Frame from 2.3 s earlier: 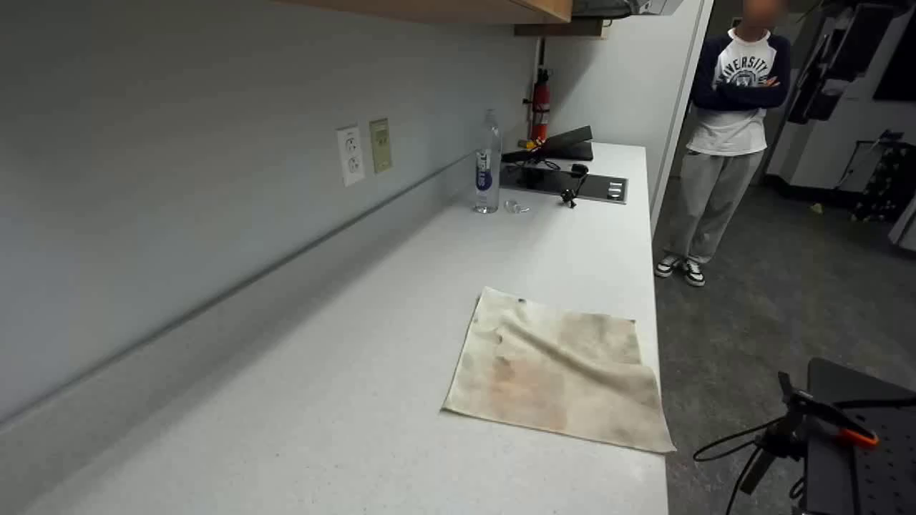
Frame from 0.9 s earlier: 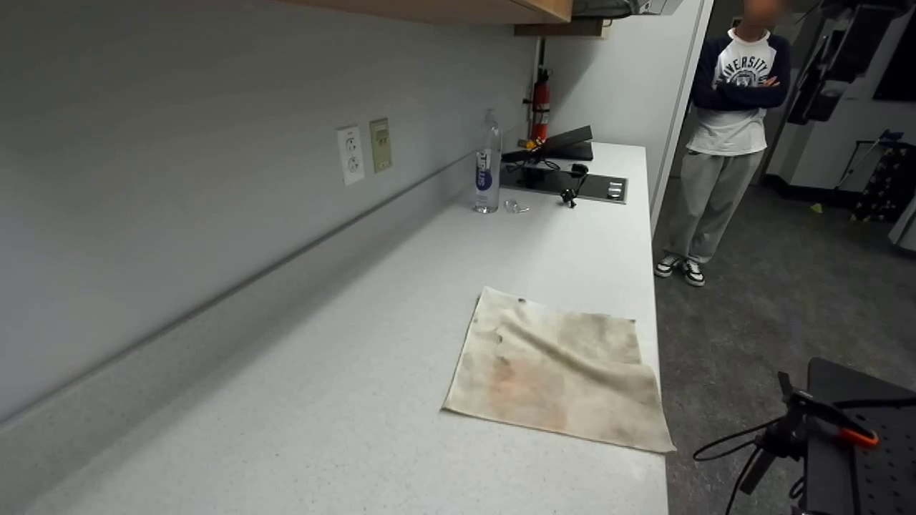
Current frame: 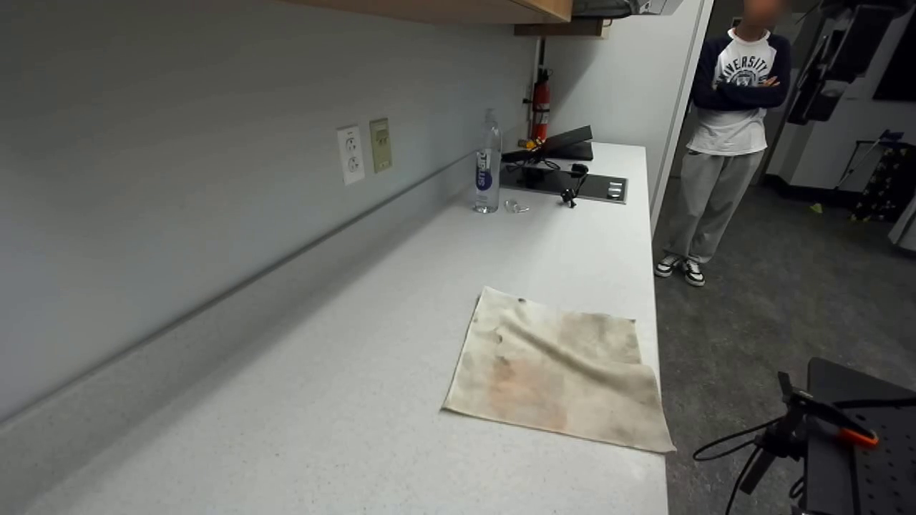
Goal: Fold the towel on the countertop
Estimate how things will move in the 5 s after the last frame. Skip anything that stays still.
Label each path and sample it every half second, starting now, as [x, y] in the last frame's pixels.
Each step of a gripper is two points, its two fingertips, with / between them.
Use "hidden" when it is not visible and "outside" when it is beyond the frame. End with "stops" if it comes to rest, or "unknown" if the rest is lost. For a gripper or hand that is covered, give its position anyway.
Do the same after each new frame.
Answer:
gripper: [797, 122]/[813, 119] [797, 122]/[813, 119] [795, 124]/[812, 122] [793, 132]/[811, 133] [793, 133]/[811, 135] [764, 153]/[779, 157] [724, 181]/[738, 192] [723, 184]/[736, 196] [683, 207]/[684, 212] [655, 228]/[648, 237] [648, 230]/[641, 244]

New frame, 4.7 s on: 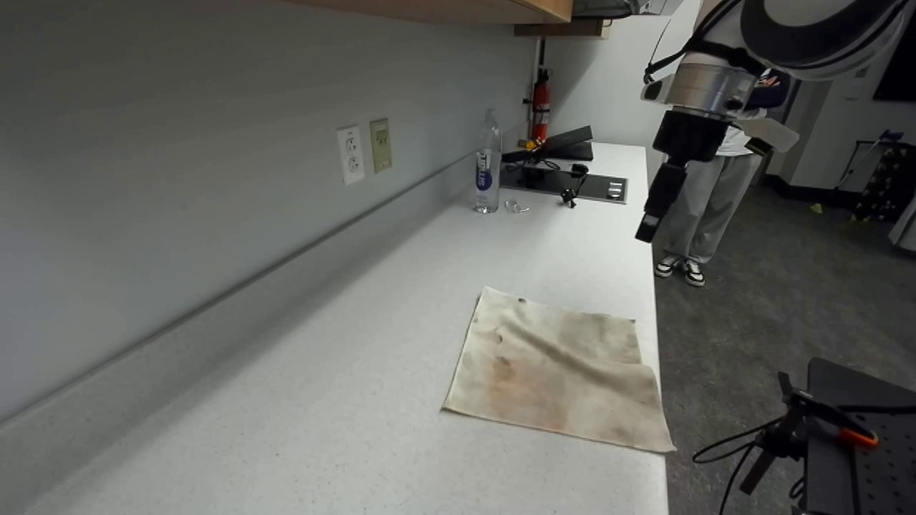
gripper: [651, 226]/[644, 239] [648, 230]/[642, 245] [657, 247]/[648, 270] [645, 274]/[634, 298] [643, 281]/[630, 304] [643, 290]/[630, 314] [631, 308]/[609, 329] [634, 312]/[606, 329] [640, 321]/[608, 336] [637, 324]/[612, 334] [628, 329]/[624, 331]

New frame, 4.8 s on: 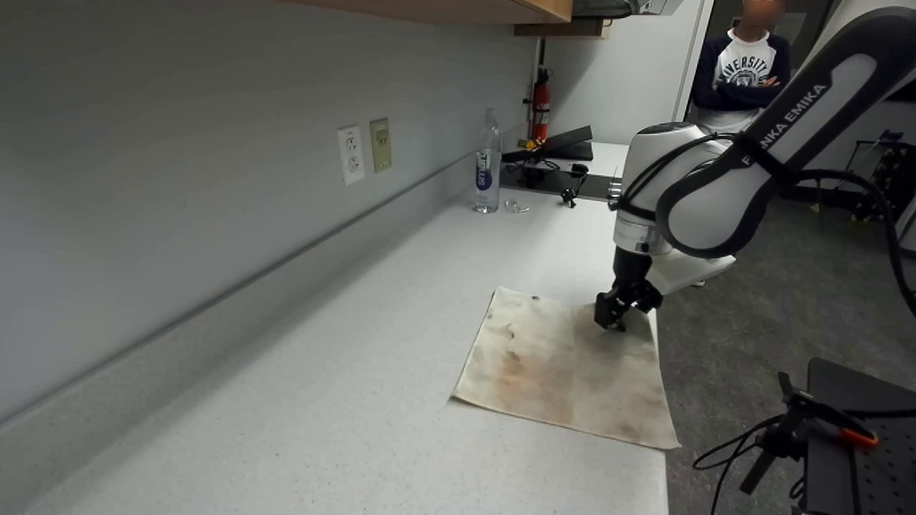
stained beige towel: [568, 365] [572, 362] [571, 361] [563, 366] [556, 371] [552, 379] [547, 386] [546, 386] [543, 387] stops
gripper: [631, 329]/[619, 334] [623, 325]/[623, 325] [616, 317]/[616, 317] [577, 320]/[577, 320] [553, 338]/[553, 338] [542, 367]/[542, 367] [538, 373]/[538, 373] [537, 372]/[537, 372] [532, 374]/[532, 374] [514, 384]/[514, 384] [504, 384]/[504, 385]

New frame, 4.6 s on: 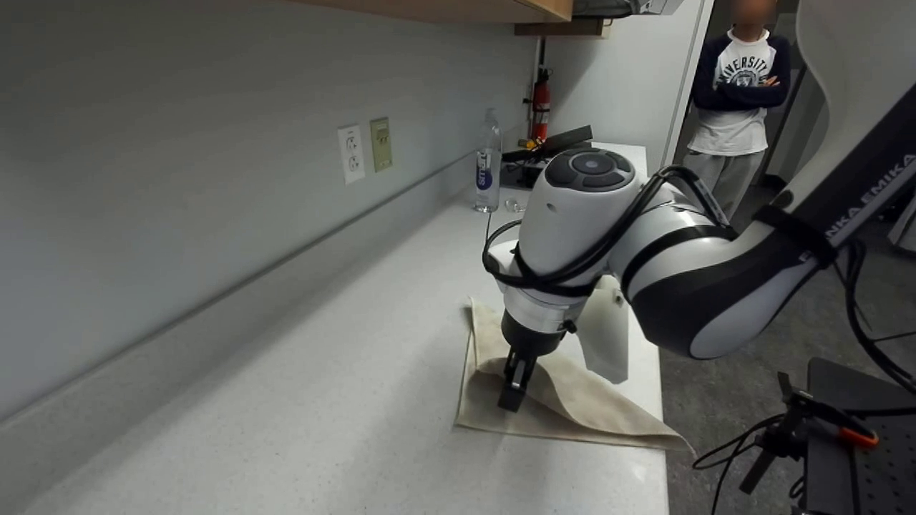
gripper: [511, 383]/[511, 383] [505, 383]/[503, 388] [518, 365]/[508, 400] [519, 369]/[504, 424] [553, 360]/[541, 416] [614, 370]/[604, 419] [651, 373]/[639, 419] [689, 394]/[679, 442] [706, 413]/[699, 464] [691, 415]/[684, 462] [694, 428]/[687, 472]

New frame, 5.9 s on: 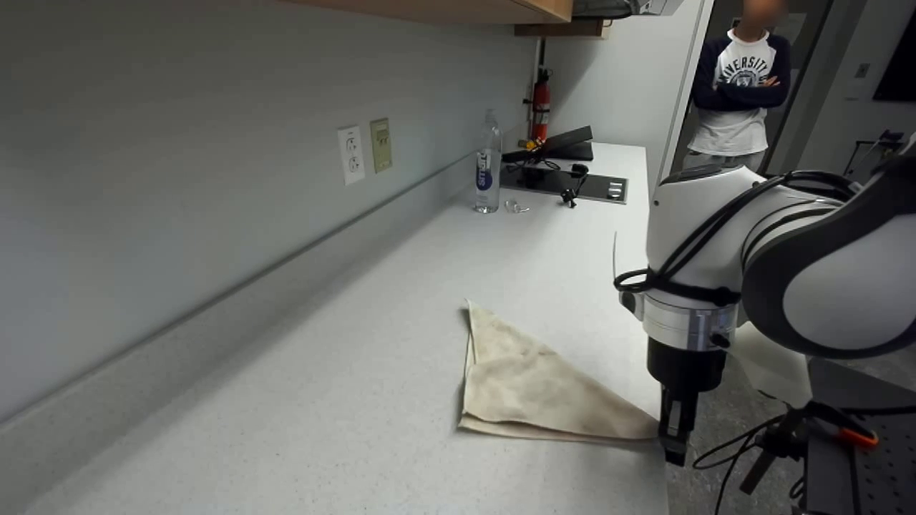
stained beige towel: [538, 393] [554, 396] [565, 398] [562, 393] [547, 386] [535, 377] [527, 372] [522, 369] stops
gripper: [675, 457]/[675, 459] [696, 454]/[696, 455] [715, 444]/[715, 445] [688, 398]/[688, 399] [623, 343]/[623, 345] [579, 308]/[579, 309] [561, 295]/[561, 296] [545, 292]/[545, 293] [533, 283]/[533, 284] stops

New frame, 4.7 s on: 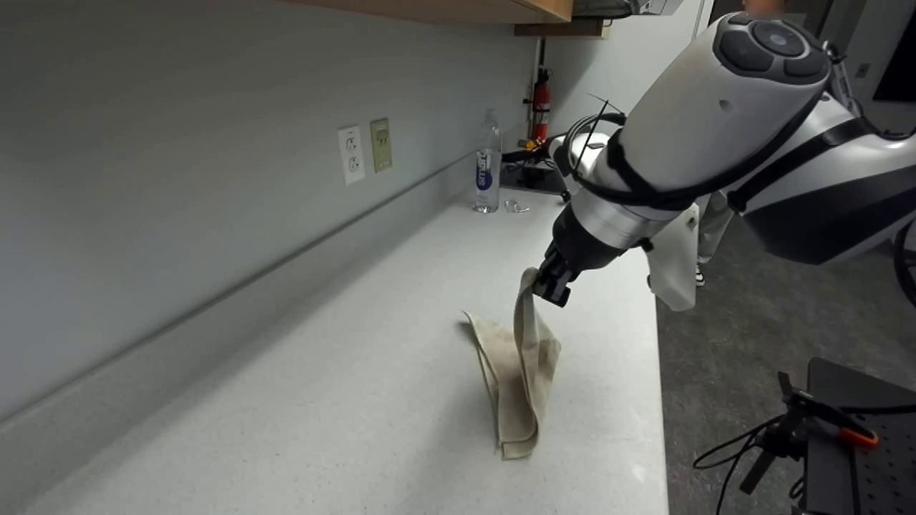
gripper: [534, 288]/[533, 289] [534, 288]/[533, 289] [534, 288]/[533, 289] [527, 286]/[526, 287] [505, 290]/[504, 291] [501, 303]/[501, 304] [503, 294]/[496, 311] [503, 276]/[486, 317] [504, 277]/[487, 320] [529, 254]/[515, 296] [561, 218]/[546, 260]

